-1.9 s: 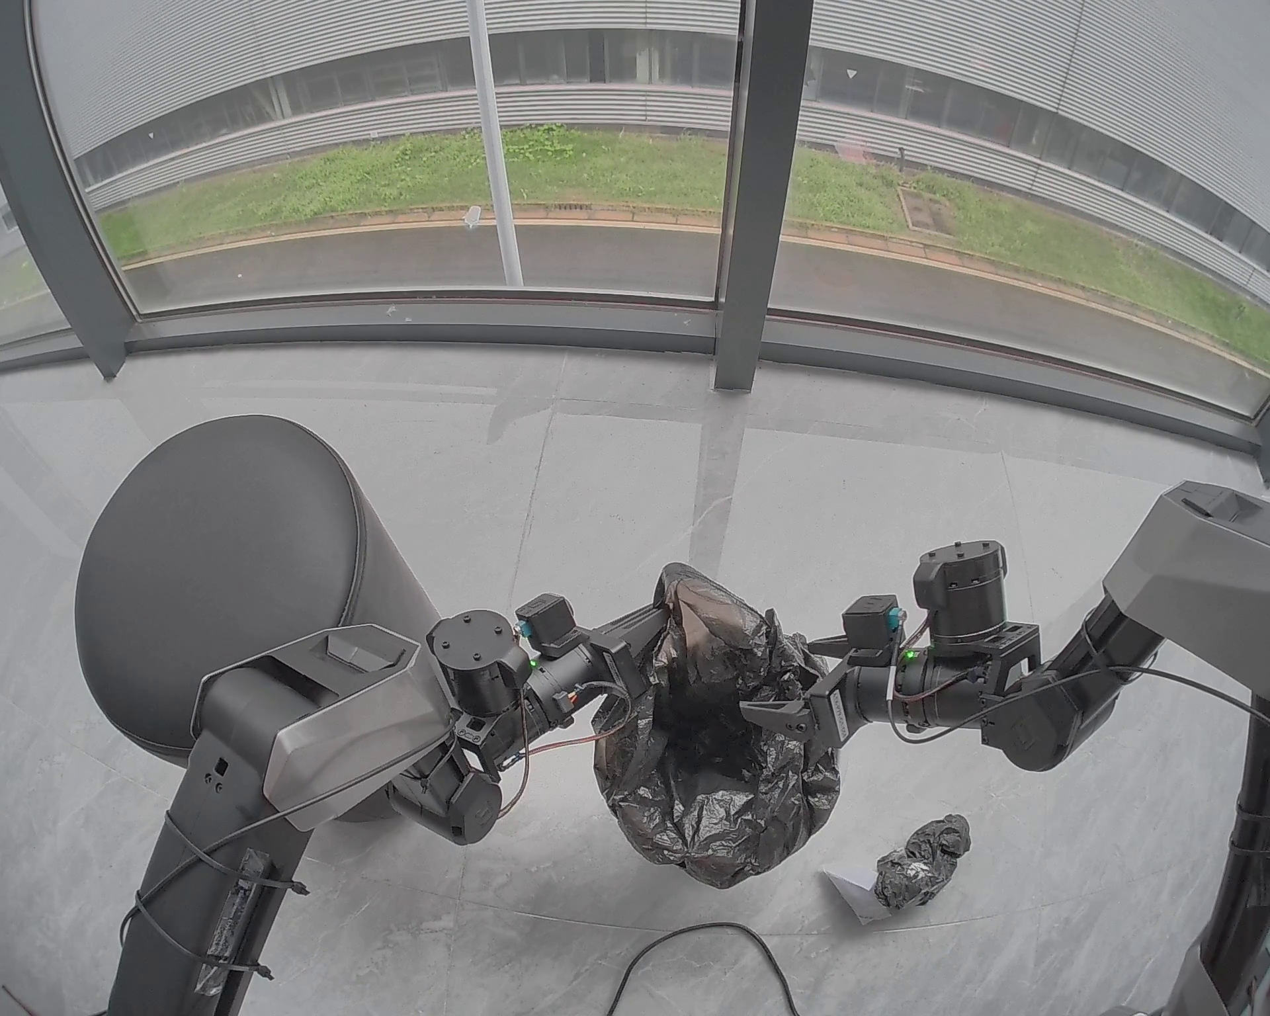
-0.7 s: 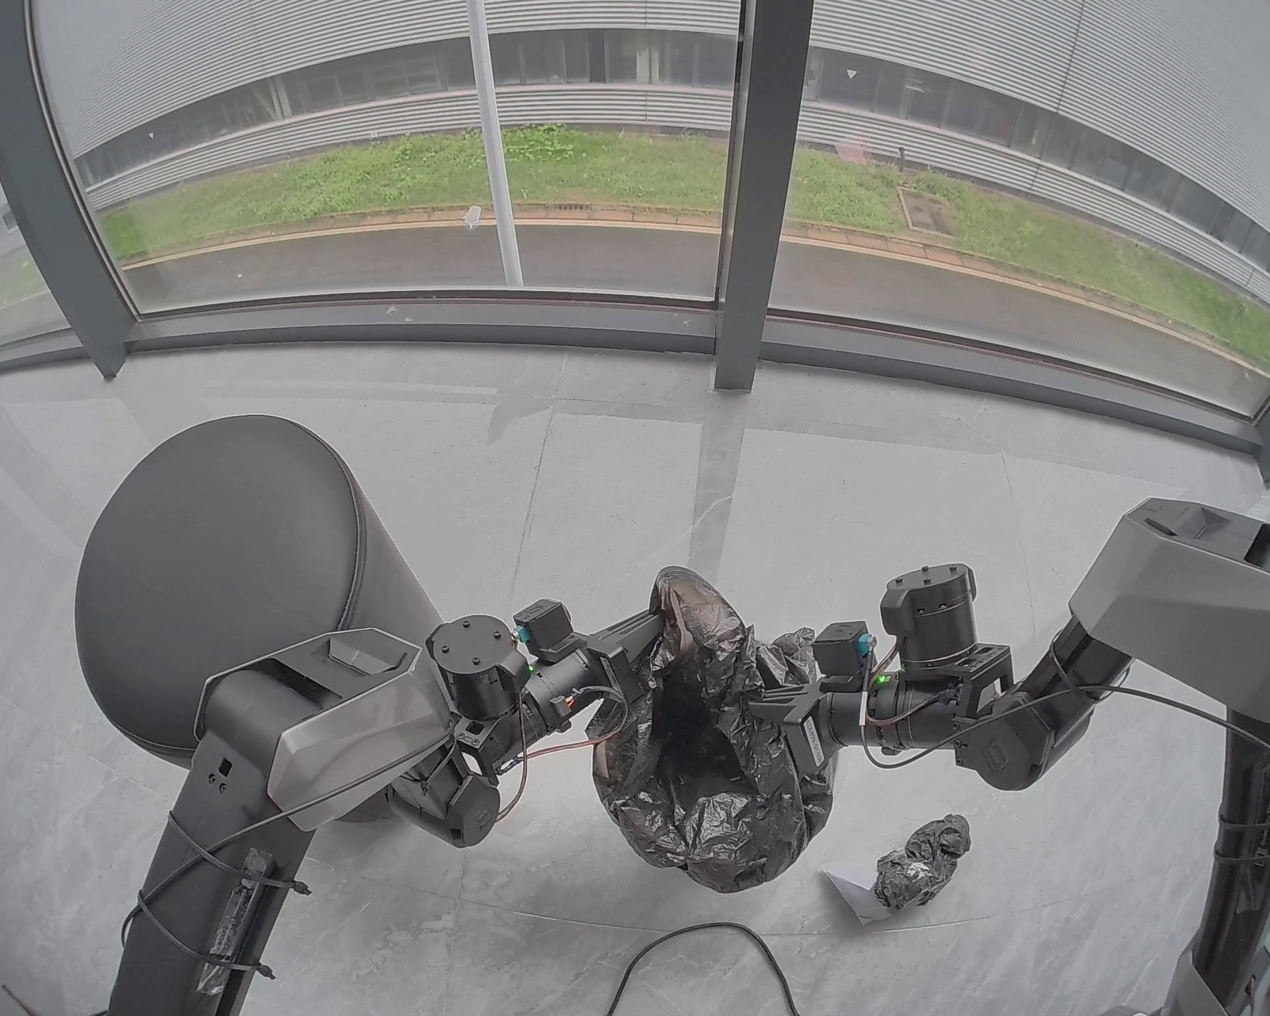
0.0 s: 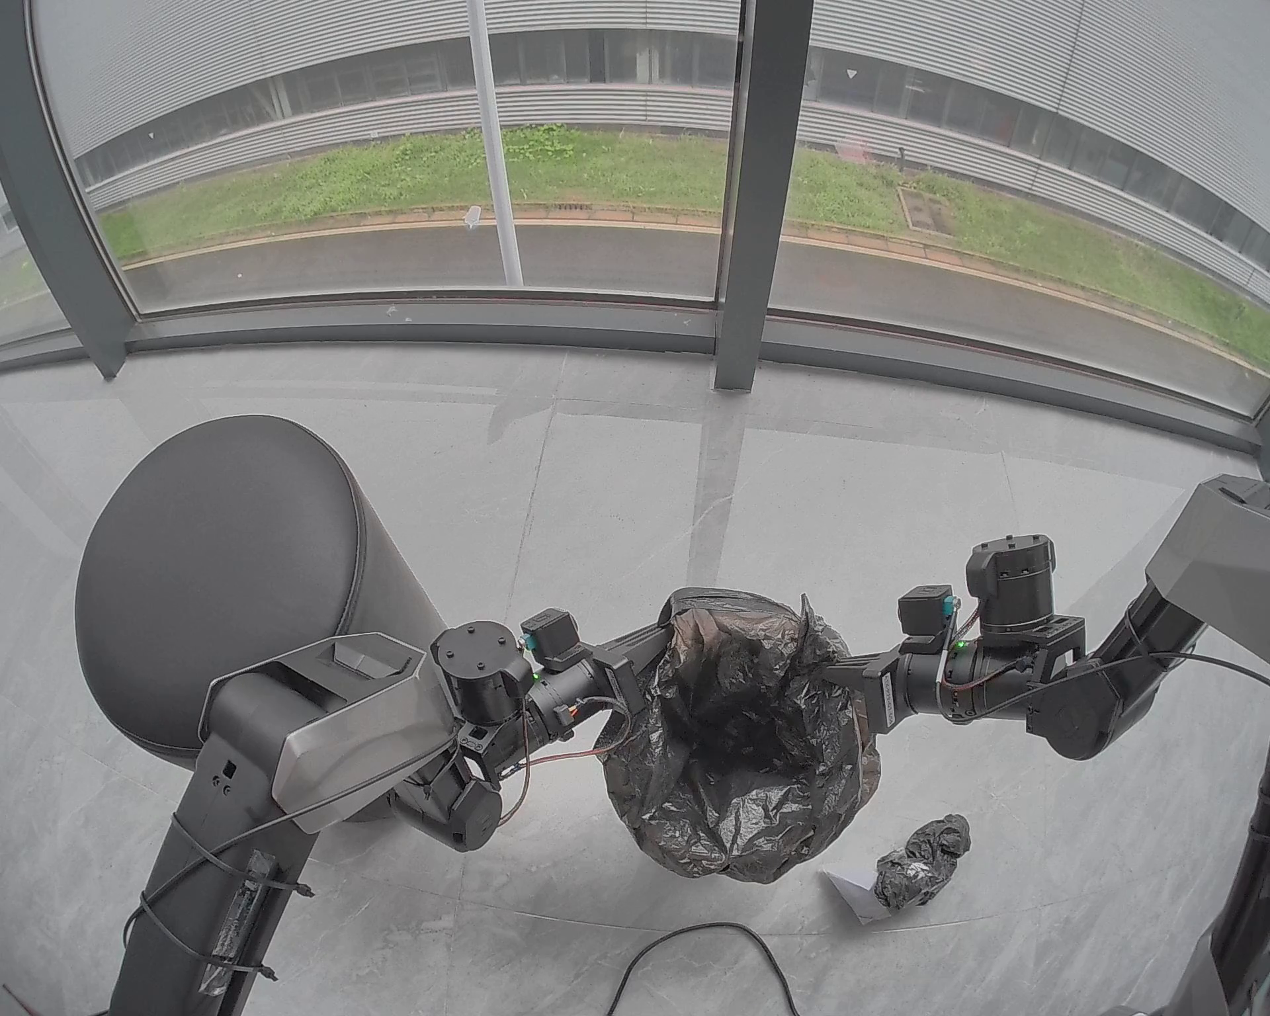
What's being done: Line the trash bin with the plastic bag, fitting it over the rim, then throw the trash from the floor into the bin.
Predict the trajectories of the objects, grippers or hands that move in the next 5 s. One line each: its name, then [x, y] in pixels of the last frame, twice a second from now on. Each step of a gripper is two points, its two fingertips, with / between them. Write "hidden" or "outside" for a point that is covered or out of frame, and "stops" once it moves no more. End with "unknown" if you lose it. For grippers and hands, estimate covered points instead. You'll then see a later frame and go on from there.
black plastic bin liner: [740, 738] [730, 744] [704, 751] [727, 749] [737, 752] [733, 741] [730, 728] stops
robot's left gripper: [668, 624]/[671, 625] [647, 631]/[650, 631] [621, 614]/[624, 615] [679, 631]/[682, 633] [660, 646]/[663, 647] [639, 632]/[642, 633] [642, 615]/[644, 616] [643, 616]/[645, 617] [649, 611]/[652, 612] [649, 609]/[652, 609] [644, 618]/[647, 619]
robot's right gripper: [827, 663]/[830, 661] [817, 691]/[820, 689] [741, 759]/[744, 757] [821, 707]/[824, 706] [836, 659]/[838, 658] [824, 654]/[826, 653] [822, 646]/[849, 631] [815, 647]/[878, 615] [765, 653]/[831, 602] [783, 674]/[851, 614] [837, 632]/[907, 577]

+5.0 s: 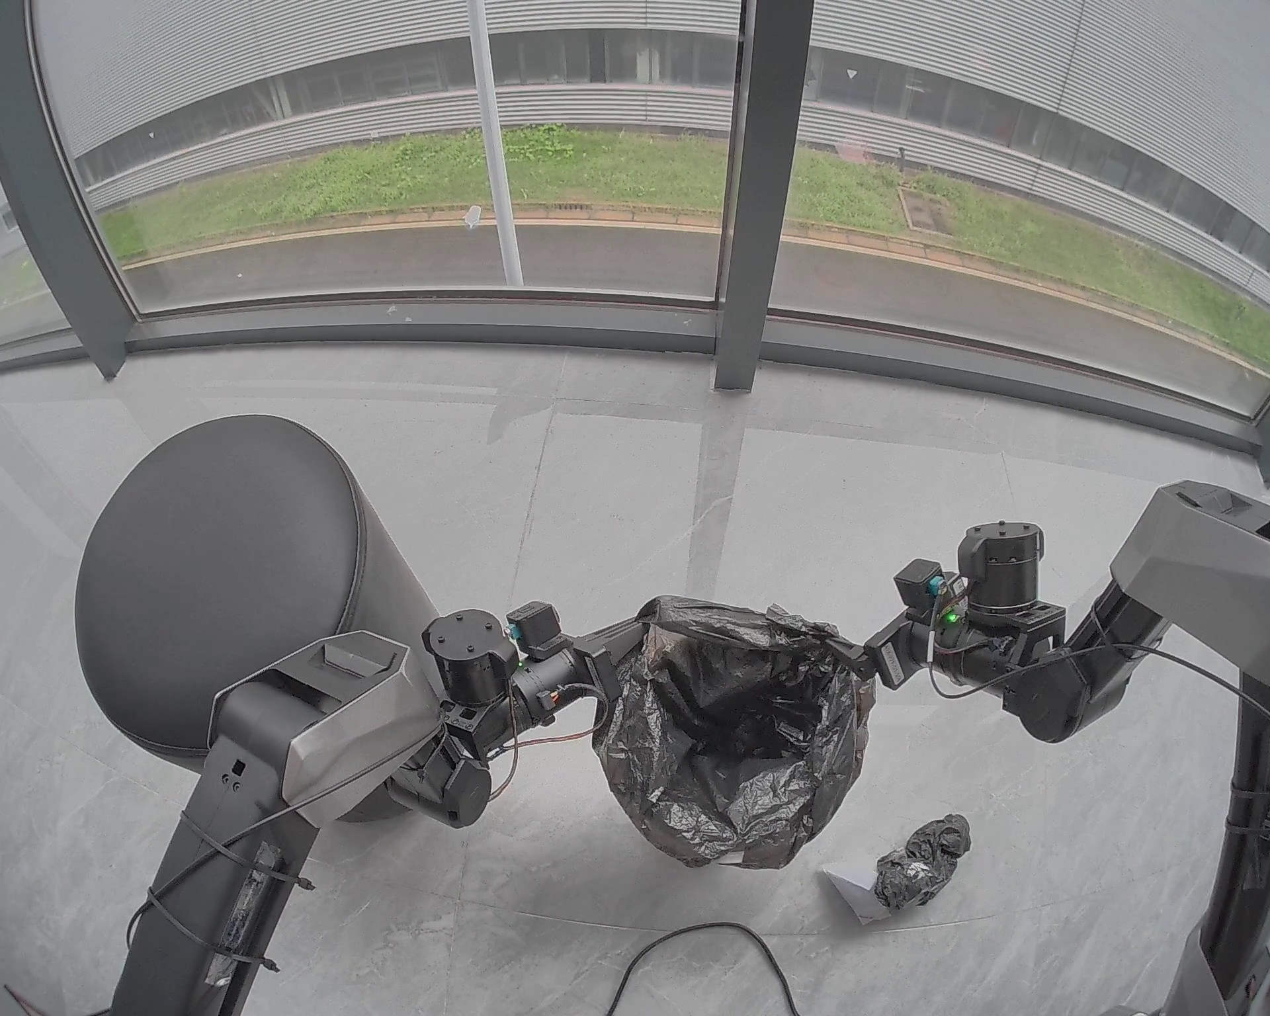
black plastic bin liner: [732, 726] [740, 728] [738, 725] [735, 714] [731, 672] [726, 645] stops
round grey trash bin: [724, 750] [730, 748] [730, 746] [730, 735] [726, 689] [723, 658] stops
crumpled black and white trash: [905, 871] [905, 871] [905, 871] [904, 862] [901, 818] [898, 789] stops
robot's left gripper: [644, 618]/[647, 619] [650, 623]/[653, 623] [644, 614]/[646, 614] [637, 615]/[640, 616] [629, 604]/[632, 604] [612, 576]/[615, 576] [610, 562]/[612, 563] [604, 546]/[611, 546] [586, 528]/[638, 525] stops
robot's right gripper: [837, 632]/[907, 577] [869, 633]/[935, 583] [843, 637]/[909, 587] [848, 625]/[916, 575] [845, 622]/[914, 572] [836, 614]/[905, 565] [825, 616]/[895, 567] [814, 619]/[885, 569] [812, 599]/[883, 551] [756, 618]/[823, 549] [739, 597]/[800, 527]

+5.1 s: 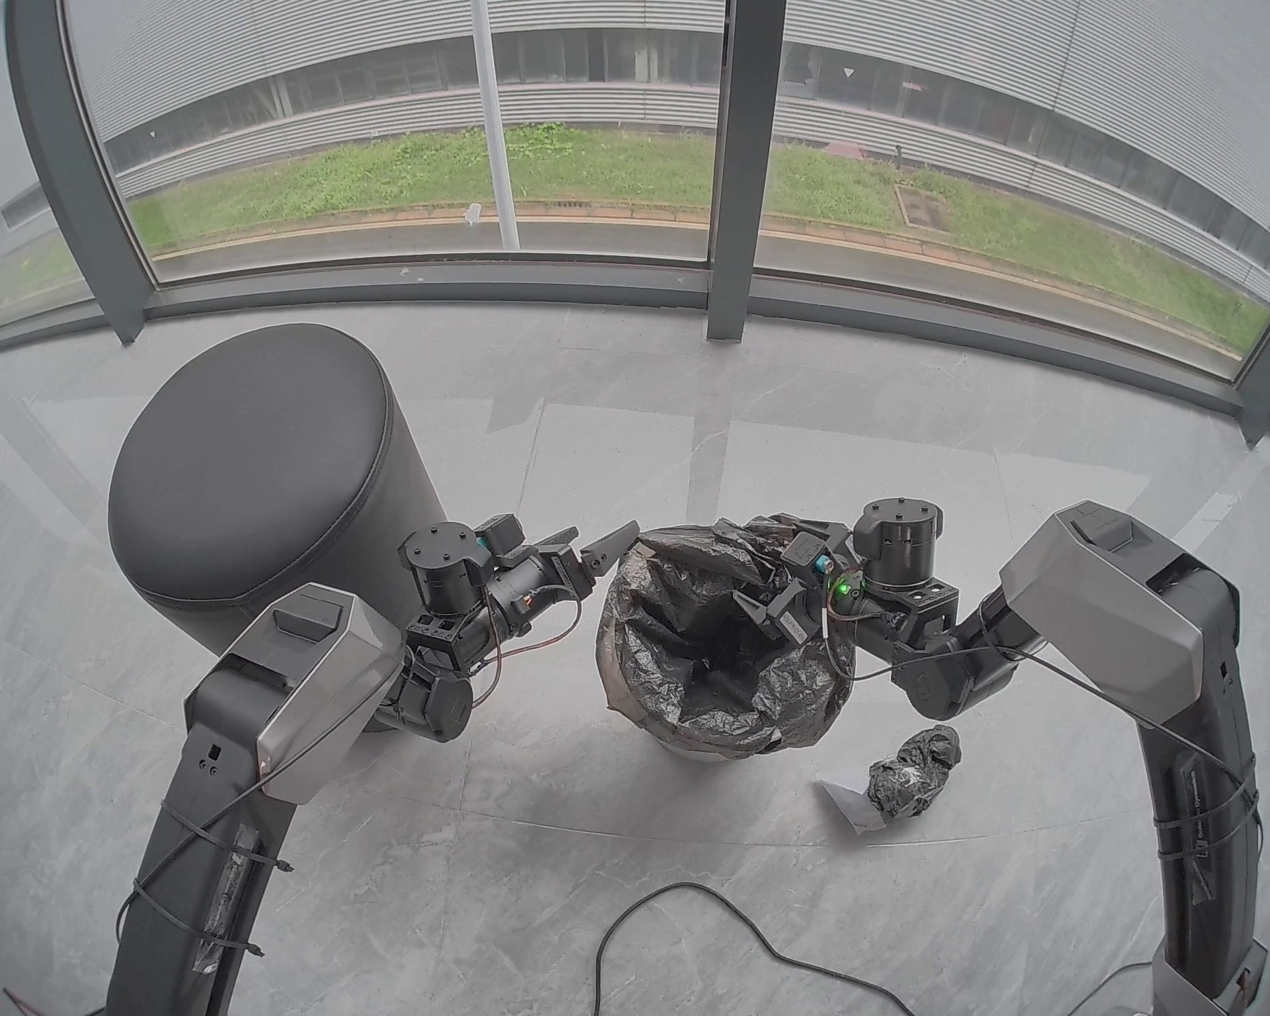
black plastic bin liner: [726, 639] [726, 637] [716, 665] [711, 655] [720, 657] [720, 649] [701, 661] [715, 649] [729, 637] stops
robot's left gripper: [578, 528]/[634, 523] [567, 528]/[623, 522] [570, 528]/[626, 523] [572, 531]/[628, 526] [572, 539]/[628, 535] [569, 546]/[625, 541] stops
robot's right gripper: [741, 586]/[797, 523] [766, 553]/[769, 550] [727, 626]/[730, 623] [705, 596]/[708, 594] [747, 598]/[749, 598] [741, 565]/[744, 567] [718, 598]/[721, 601] [780, 574]/[782, 576] [782, 529]/[784, 530] [807, 536]/[809, 537] [813, 528]/[816, 528]

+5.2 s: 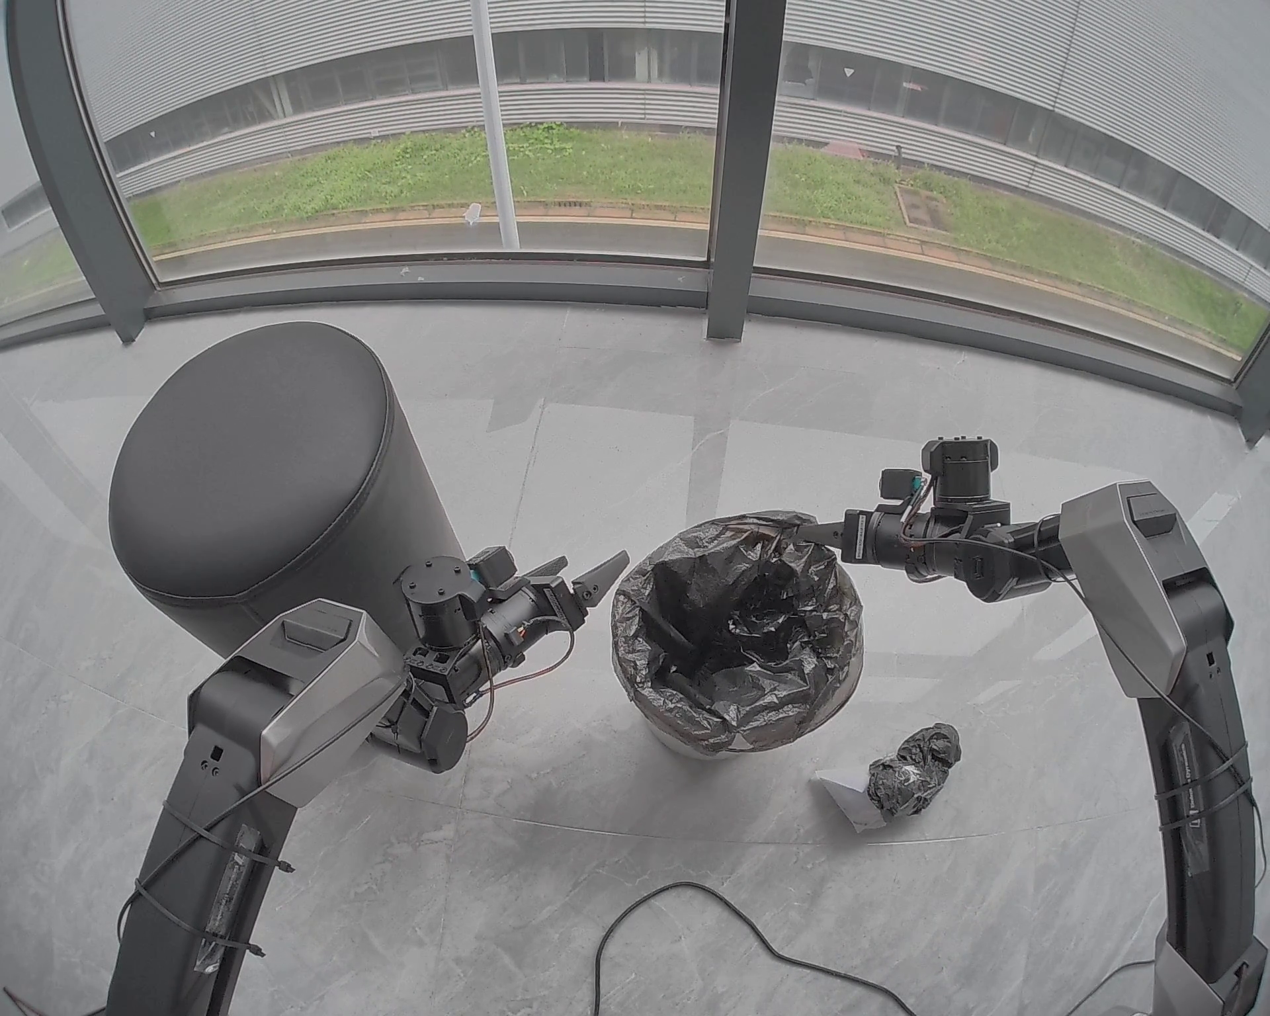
black plastic bin liner: [736, 633] [733, 640] [732, 641] [732, 641] [732, 641] [707, 660] [690, 673] [690, 673] [690, 673] [703, 673] [714, 672]
round grey trash bin: [734, 643] [733, 645] [732, 645] [732, 645] [732, 645] [707, 665] [690, 679] [690, 679] [690, 679] [703, 677] [714, 677]
robot's left gripper: [568, 557]/[624, 553] [567, 559]/[624, 555] [579, 572]/[636, 569] [593, 586]/[652, 583] [530, 576]/[587, 567] [527, 576]/[584, 567] [530, 581]/[587, 572] [510, 627]/[567, 617] [497, 658]/[558, 646] [518, 662]/[581, 651] [524, 663]/[588, 653]
robot's right gripper: [801, 526]/[826, 528] [807, 516]/[864, 519] [767, 486]/[828, 481] [767, 519]/[795, 505] [819, 505]/[822, 504] [775, 566]/[778, 564] [793, 523]/[797, 521] [912, 611]/[915, 610] [946, 694]/[948, 693] [927, 687]/[977, 654] [960, 741]/[996, 713]

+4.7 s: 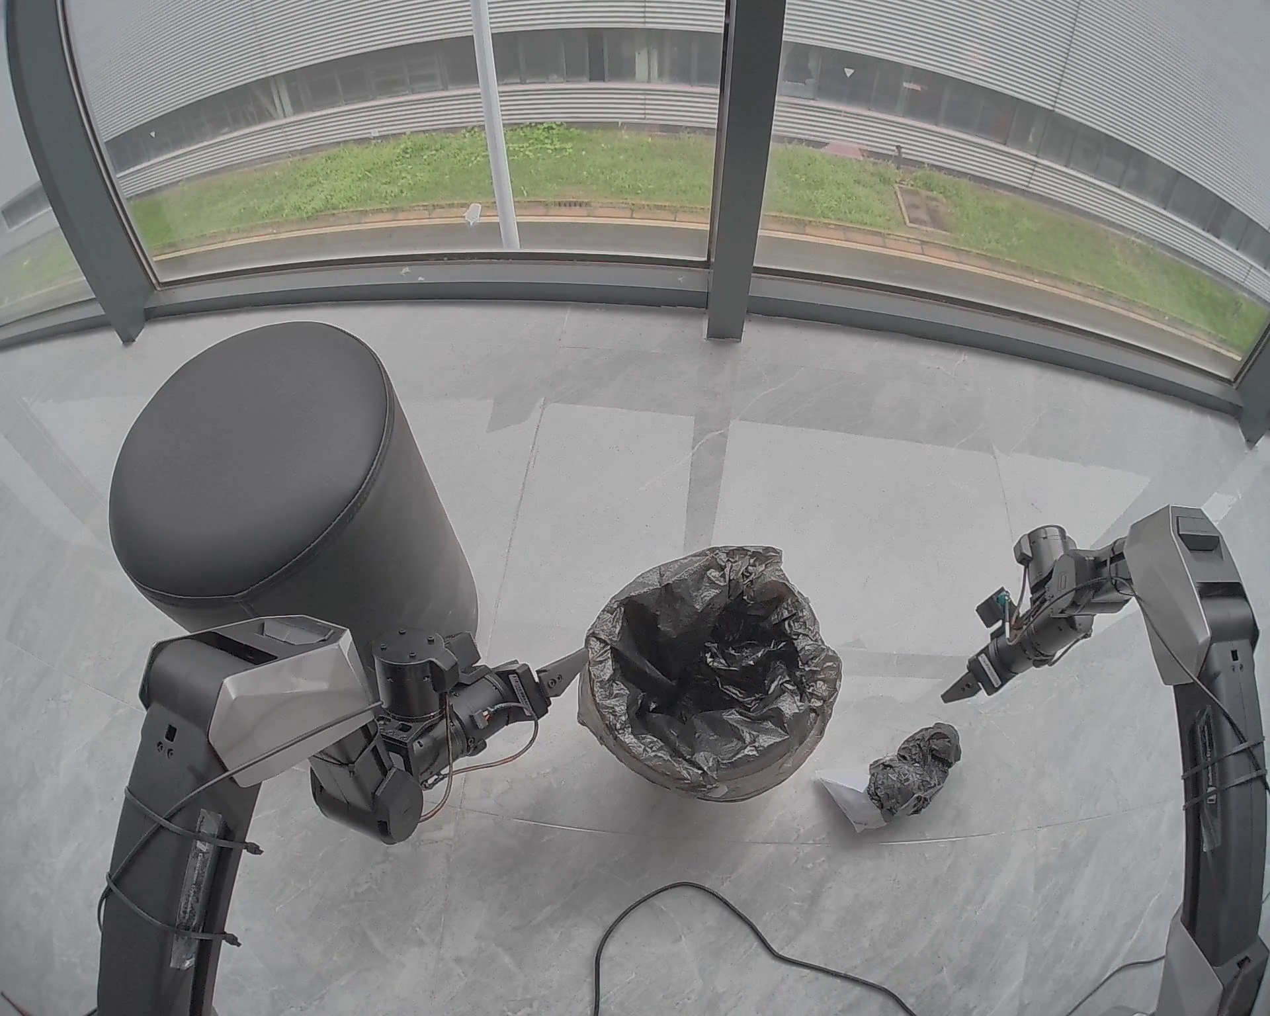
crumpled black and white trash: [897, 780] [897, 780] [897, 780] [896, 778] [895, 776] [898, 723] [902, 656] [855, 641] [794, 638] [734, 636] [713, 660]
robot's left gripper: [522, 661]/[585, 651] [532, 660]/[595, 650] [536, 619]/[598, 609] [506, 605]/[567, 593] [503, 604]/[563, 591] [503, 601]/[564, 588] [502, 586]/[564, 572] [506, 586]/[568, 573] [521, 586]/[585, 575] [525, 580]/[589, 569] [507, 575]/[570, 563]
robot's right gripper: [950, 692]/[994, 657] [953, 772]/[987, 747] [914, 843]/[947, 830] [907, 834]/[944, 829] [909, 786]/[948, 777] [894, 713]/[921, 705] [918, 662]/[923, 661] [951, 472]/[956, 471] [795, 526]/[801, 523] [751, 596]/[756, 591] [714, 633]/[743, 604]

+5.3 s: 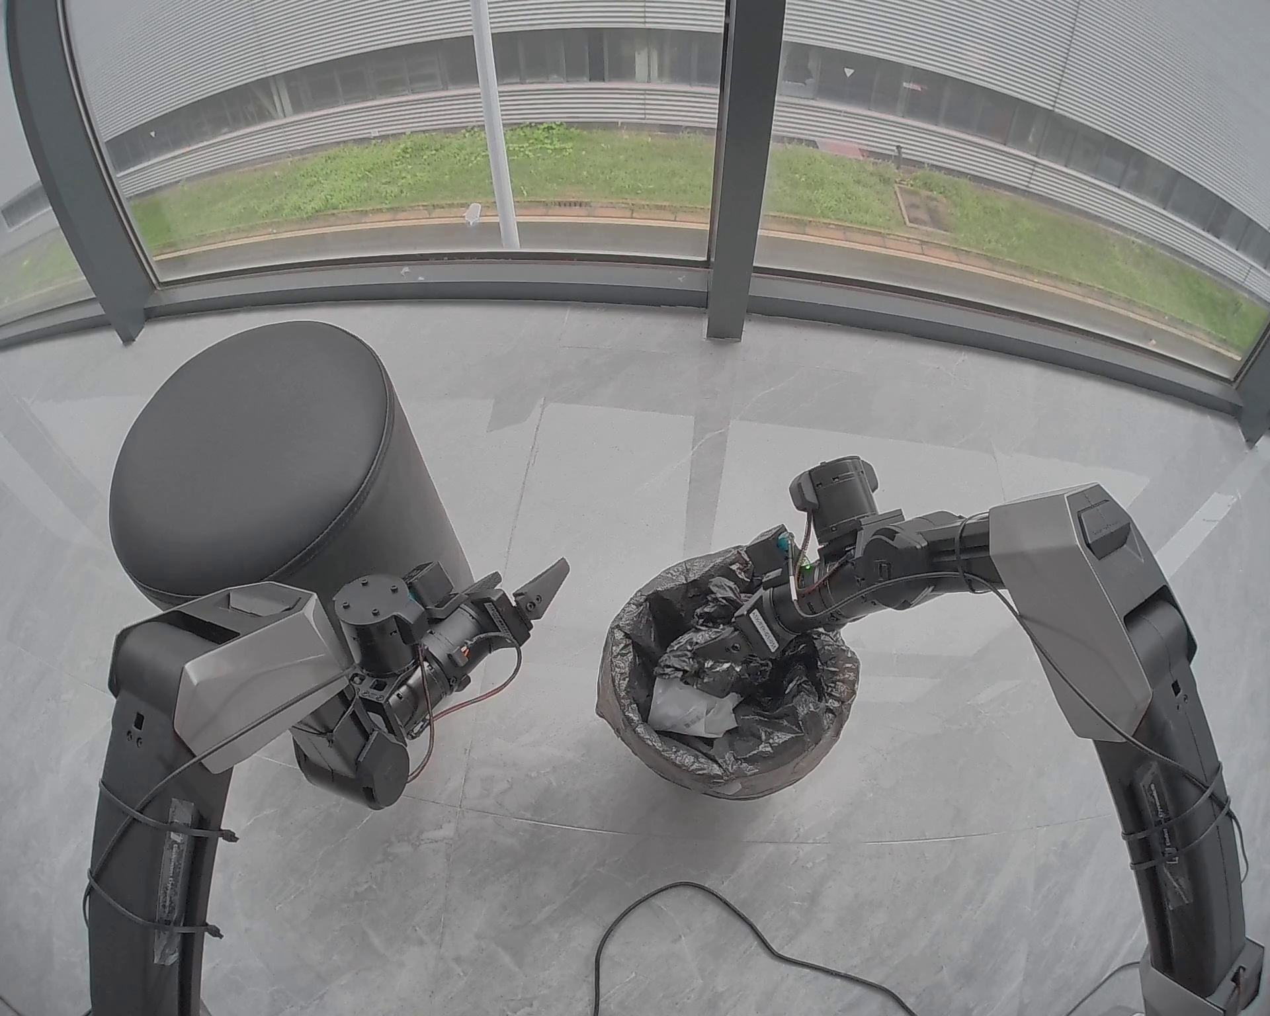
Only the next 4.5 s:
robot's left gripper: [502, 573]/[565, 562] [496, 553]/[559, 540] [481, 539]/[544, 525] [472, 536]/[537, 521] [426, 517]/[500, 505] [231, 524]/[296, 511] [111, 632]/[168, 645] [72, 805]/[153, 850] [63, 864]/[154, 910] [58, 864]/[149, 910]
robot's right gripper: [701, 641]/[753, 590] [702, 643]/[754, 593] [693, 671]/[744, 622] [744, 546]/[803, 495] [1032, 553]/[1089, 522] outside outside [1241, 789]/outside [1198, 850]/[1263, 805] [1199, 853]/[1263, 806]

